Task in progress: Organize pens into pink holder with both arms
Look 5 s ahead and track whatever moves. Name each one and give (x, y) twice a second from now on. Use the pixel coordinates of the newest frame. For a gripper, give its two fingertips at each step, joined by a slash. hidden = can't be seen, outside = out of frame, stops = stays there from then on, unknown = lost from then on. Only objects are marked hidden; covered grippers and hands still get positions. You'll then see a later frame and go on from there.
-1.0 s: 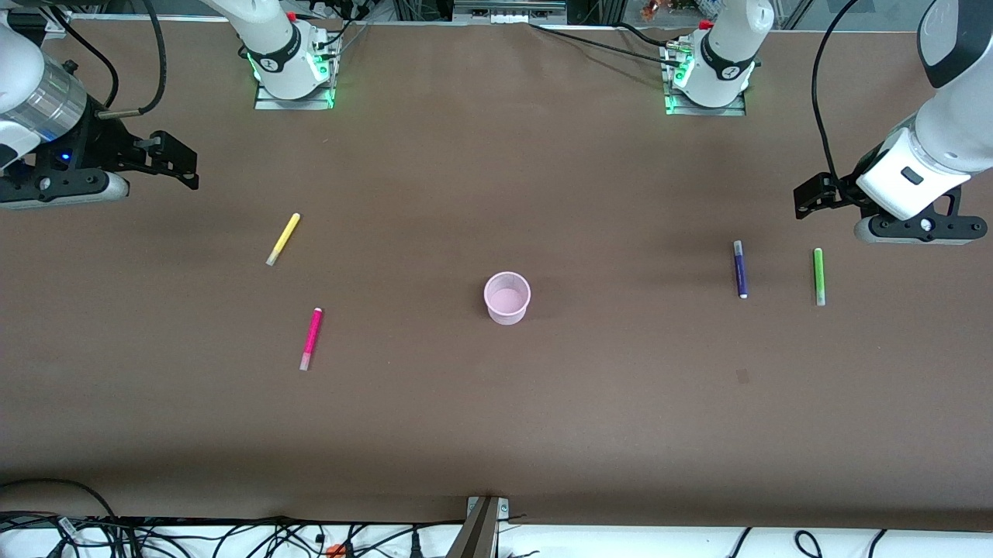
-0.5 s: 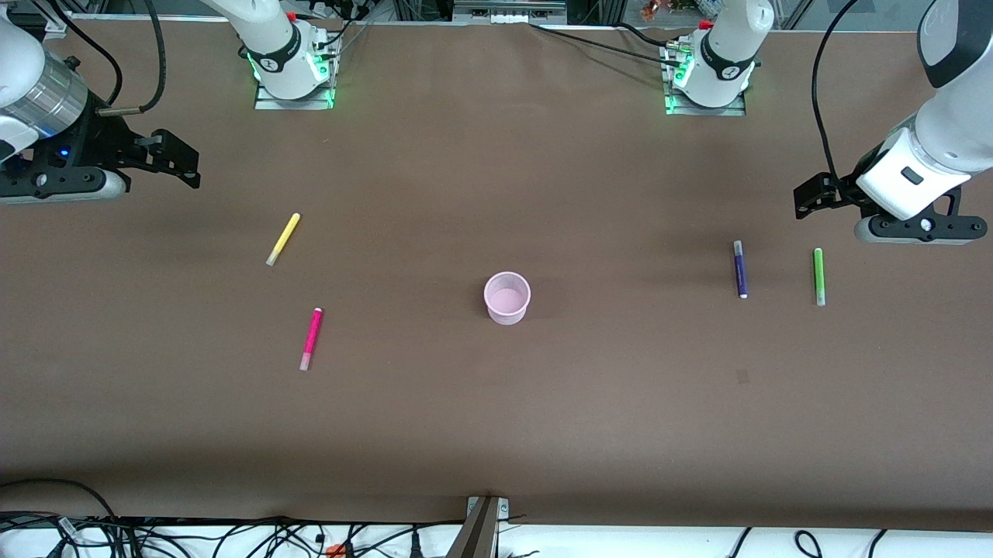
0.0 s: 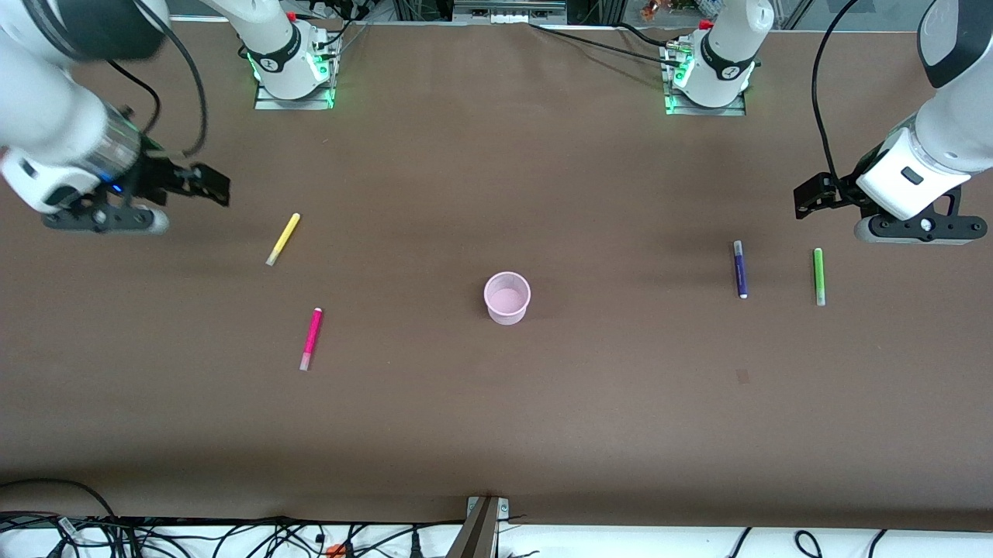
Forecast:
pink pen: (310, 339) (309, 339) (308, 339) (321, 335) (372, 321) (422, 306) (479, 294) (516, 286) (514, 294) stops
robot's left gripper: (798, 212)/(858, 214) (790, 214)/(848, 215) (760, 250)/(812, 251) (738, 277)/(784, 279) (739, 276)/(782, 276) (728, 291)/(769, 292) (727, 292)/(766, 292) (730, 293)/(755, 293) (736, 293)/(744, 293) (754, 287)/(762, 287) (747, 283)/(756, 285)
robot's right gripper: (168, 201)/(224, 202) (252, 271)/(294, 279) (292, 307)/(319, 312) (307, 313)/(314, 315) (332, 300)/(339, 302) (421, 267)/(426, 273) (517, 272)/(519, 280) (546, 264)/(547, 273) (537, 264)/(539, 273) (506, 261)/(518, 297) (389, 272)/(419, 297)

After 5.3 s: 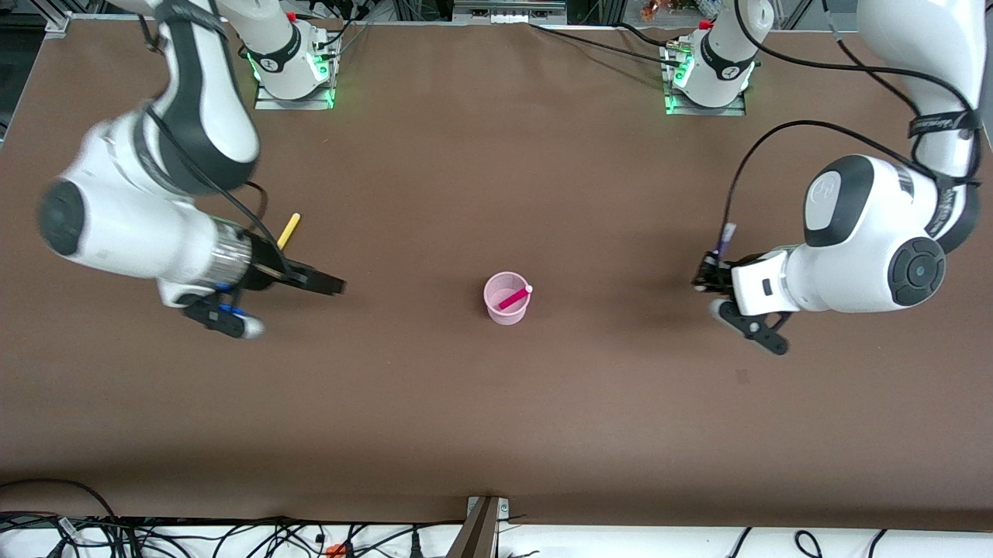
purple pen: (720, 254) (597, 272) (514, 288) (496, 291) stops
robot's left gripper: (698, 280)/(705, 285) (578, 286)/(582, 294) (487, 298)/(489, 308) (473, 290)/(474, 299) (478, 288)/(478, 297) (484, 269)/(482, 301) (541, 252)/(547, 300) (639, 238)/(665, 280) (698, 232)/(748, 258) (814, 210)/(881, 225) (808, 195)/(871, 202)
robot's right gripper: (300, 271)/(340, 286) (159, 209)/(212, 215) (126, 181)/(187, 182) (124, 181)/(185, 182) (114, 184)/(178, 185) (116, 188)/(179, 189) (114, 188)/(177, 190) (115, 189)/(177, 190) stops

